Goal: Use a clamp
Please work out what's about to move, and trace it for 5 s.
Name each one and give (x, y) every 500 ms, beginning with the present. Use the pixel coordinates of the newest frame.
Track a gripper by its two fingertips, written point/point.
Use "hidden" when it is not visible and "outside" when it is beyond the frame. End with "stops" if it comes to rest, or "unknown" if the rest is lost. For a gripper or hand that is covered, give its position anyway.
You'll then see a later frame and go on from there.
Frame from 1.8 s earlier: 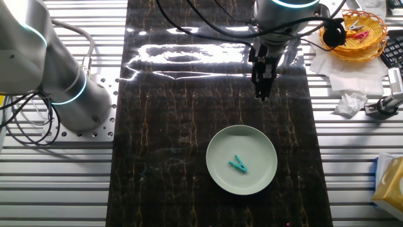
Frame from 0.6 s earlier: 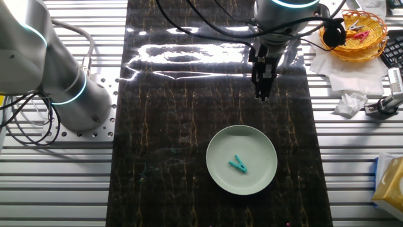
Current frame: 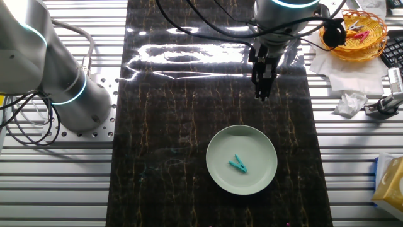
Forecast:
gripper: (254, 63)/(257, 96) (254, 63)/(257, 96) (253, 68)/(258, 94) (254, 77)/(256, 87) (255, 82)/(255, 82) (255, 82)/(255, 82) (254, 83)/(254, 83) (252, 88)/(252, 88) (247, 94)/(247, 94) (245, 103)/(245, 103) (244, 110)/(244, 110)

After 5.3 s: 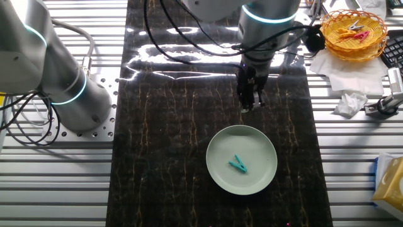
gripper: (244, 110)/(244, 110) (240, 116)/(240, 116) (241, 127)/(241, 127) (244, 132)/(244, 132) (243, 133)/(243, 133) (243, 133)/(243, 133) (243, 133)/(243, 133) (243, 132)/(243, 132) (242, 133)/(242, 133) (240, 134)/(240, 134) (236, 142)/(236, 142)

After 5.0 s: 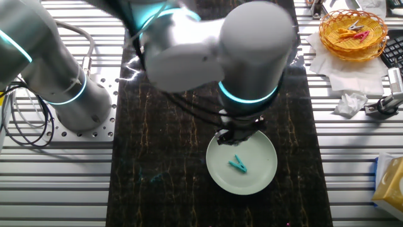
gripper: (236, 142)/(236, 142) (240, 153)/(240, 153) (244, 159)/(244, 159) (238, 159)/(238, 159) (234, 161)/(234, 161) (234, 163)/(234, 163) (233, 166)/(233, 166) stops

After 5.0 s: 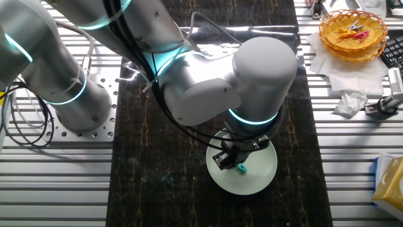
gripper: (231, 168)/(231, 168) (231, 168)/(231, 168) (231, 167)/(231, 167) (231, 167)/(231, 167) (232, 165)/(232, 165) (232, 165)/(232, 165) (232, 163)/(232, 163) (233, 162)/(233, 162) (233, 160)/(233, 160) stops

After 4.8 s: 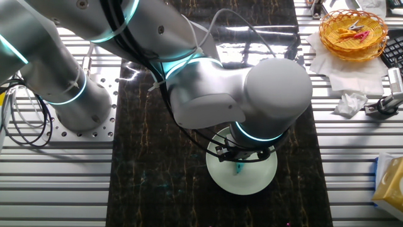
gripper: (234, 159)/(234, 159) (234, 157)/(234, 157) (234, 156)/(234, 156) (235, 155)/(235, 155) (236, 155)/(236, 155) (236, 151)/(237, 152) (240, 147)/(251, 152) (238, 153)/(262, 164) (235, 148)/(260, 160) (241, 150)/(260, 160) (242, 149)/(261, 160)

